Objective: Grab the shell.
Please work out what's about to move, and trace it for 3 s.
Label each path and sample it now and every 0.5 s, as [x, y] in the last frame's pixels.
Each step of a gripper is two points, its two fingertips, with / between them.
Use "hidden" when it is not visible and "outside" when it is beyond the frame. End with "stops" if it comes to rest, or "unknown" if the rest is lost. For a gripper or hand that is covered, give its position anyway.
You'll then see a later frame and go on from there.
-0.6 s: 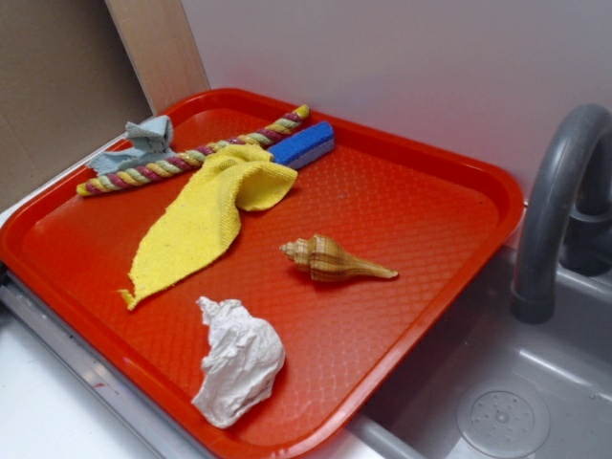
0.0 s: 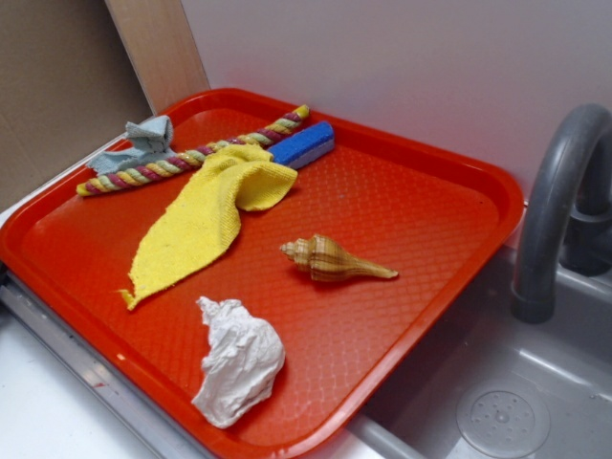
tan spiral seashell: [335, 261] [335, 261] [335, 261] [335, 261] [335, 259] [330, 255] [312, 253]
robot's right gripper: outside [31, 32]/[28, 69] [199, 91]/[196, 142] [298, 166]/[293, 220] [335, 242]/[325, 295] [360, 262]/[356, 305] [310, 266]/[307, 300]

